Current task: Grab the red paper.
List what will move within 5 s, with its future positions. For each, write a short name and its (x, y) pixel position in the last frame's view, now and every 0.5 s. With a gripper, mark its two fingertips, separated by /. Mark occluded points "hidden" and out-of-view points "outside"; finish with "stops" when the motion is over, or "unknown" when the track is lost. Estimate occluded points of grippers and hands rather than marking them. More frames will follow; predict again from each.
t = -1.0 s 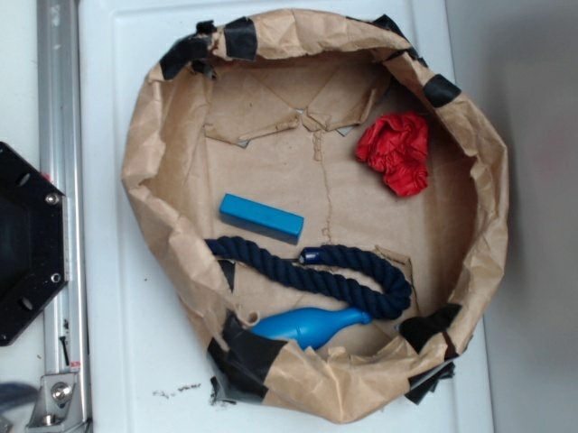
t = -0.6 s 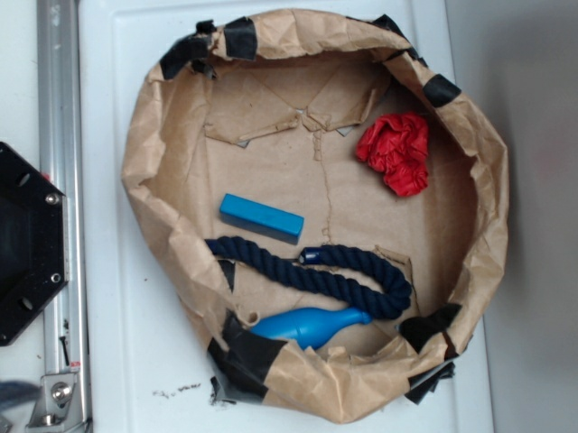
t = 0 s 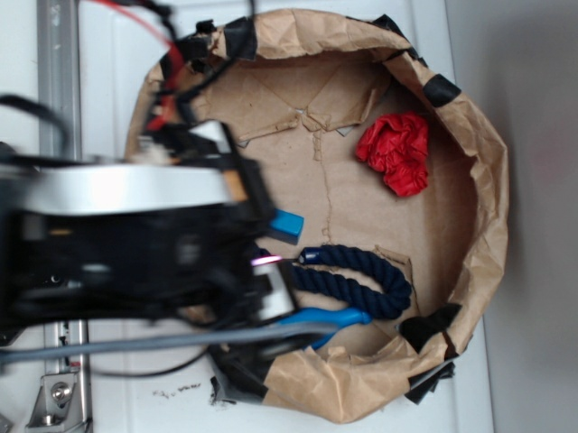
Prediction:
crumpled red paper: (395, 152) (395, 152) (395, 152) (402, 152) (406, 159) (408, 167) (412, 189) (408, 194) (411, 196) (429, 191) (419, 170)
black robot gripper: (223, 149)/(276, 281) (283, 125)/(327, 242) (312, 113)/(358, 226) (368, 103)/(401, 200) (388, 122)/(400, 195) (379, 148)/(385, 176) (337, 155)/(343, 182) (379, 129)/(384, 219) (397, 135)/(391, 232) (417, 152)/(410, 220) (400, 160)/(399, 187)

